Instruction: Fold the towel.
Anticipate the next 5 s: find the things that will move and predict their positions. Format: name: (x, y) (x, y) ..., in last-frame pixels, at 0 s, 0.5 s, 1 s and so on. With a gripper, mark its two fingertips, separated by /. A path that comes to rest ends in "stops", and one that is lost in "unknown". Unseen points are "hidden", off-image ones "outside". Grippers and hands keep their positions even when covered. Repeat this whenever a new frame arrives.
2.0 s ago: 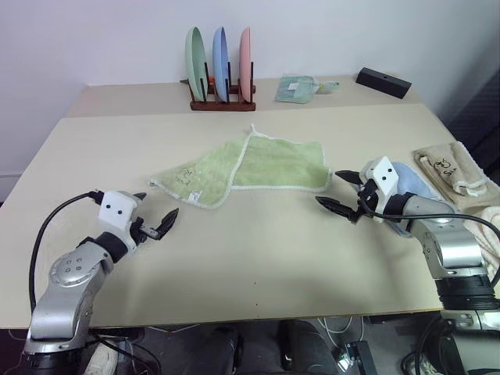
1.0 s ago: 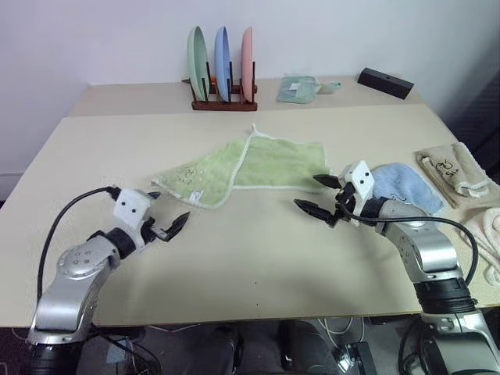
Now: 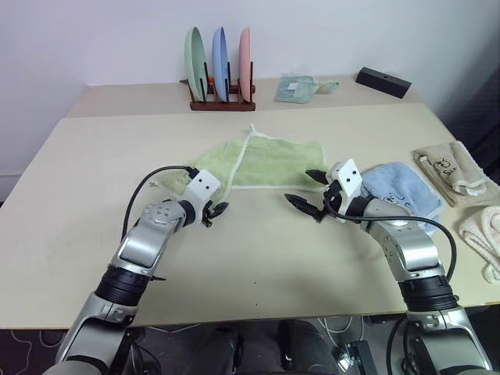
green towel: (244, 167) (242, 166) (229, 188) (222, 202) (222, 202) (220, 141) (222, 156) (233, 200) (226, 205) (220, 204) (227, 202)
left gripper: (204, 195)/(229, 202) (210, 191)/(214, 192) (167, 224)/(170, 226) (141, 241)/(144, 243) (143, 242)/(146, 245) (114, 110)/(117, 113) (122, 164)/(125, 167) (128, 230)/(132, 233) (127, 201)/(130, 204) (131, 195)/(135, 197) (99, 179)/(125, 187)
right gripper: (305, 172)/(284, 195) (305, 171)/(284, 195) (310, 157)/(295, 186) (309, 146)/(301, 179) (298, 164)/(301, 168) (322, 80)/(322, 84) (319, 145)/(319, 149) (338, 210)/(338, 215) (319, 176)/(320, 180) (306, 163)/(307, 166) (348, 124)/(332, 155)

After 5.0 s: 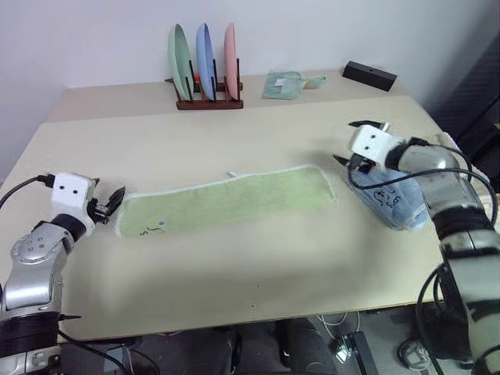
green towel: (227, 202) (230, 202) (241, 201) (252, 201) (243, 205) (237, 207) (237, 207) (236, 208) (236, 208) (236, 208) (230, 207)
left gripper: (99, 179)/(125, 187) (212, 182)/(231, 198) (221, 191)/(239, 209) (218, 195)/(236, 212) (215, 191)/(232, 208) (210, 192)/(228, 208) (208, 192)/(226, 207) (199, 193)/(217, 206) (186, 204)/(198, 213) (172, 214)/(179, 220) (166, 206)/(170, 210)
right gripper: (348, 124)/(332, 155) (310, 209)/(312, 214) (325, 199)/(328, 203) (346, 182)/(348, 186) (303, 196)/(305, 200) (260, 212)/(259, 218) (266, 193)/(258, 210) (269, 179)/(268, 184) (267, 170)/(261, 187) (266, 162)/(254, 190) (266, 159)/(251, 192)

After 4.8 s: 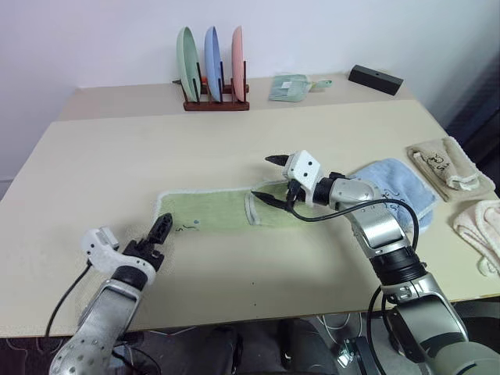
green towel: (236, 208) (221, 206) (207, 205) (208, 204) (219, 203) (219, 204) (217, 206) (215, 207) (220, 205) (221, 201) (174, 190)
left gripper: (168, 213)/(171, 216) (164, 196)/(167, 199) (160, 179)/(163, 183) (195, 189)/(198, 192) (241, 209)/(250, 216) (188, 195)/(196, 198) (198, 203)/(203, 206) (181, 206)/(194, 209) (164, 206)/(189, 210) (187, 210)/(200, 211) (143, 198)/(149, 201)
right gripper: (265, 158)/(251, 191) (267, 160)/(252, 193) (269, 162)/(254, 194) (274, 164)/(258, 195) (279, 166)/(262, 195) (277, 176)/(273, 184) (250, 197)/(248, 202) (243, 195)/(237, 209) (255, 175)/(239, 206) (251, 177)/(234, 210) (249, 178)/(233, 211)

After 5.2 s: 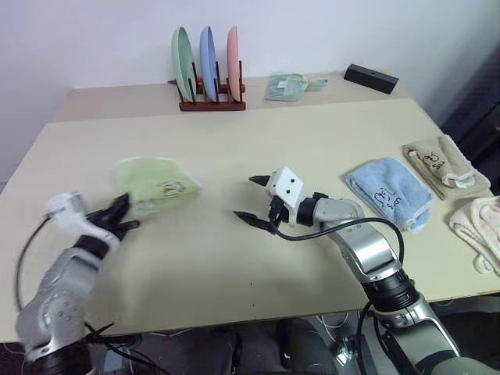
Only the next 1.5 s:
green towel: (155, 186) (99, 205) (81, 219) (62, 233)
left gripper: (126, 194)/(129, 197) (97, 200)/(109, 205) (115, 194)/(139, 202) (134, 188)/(168, 198)

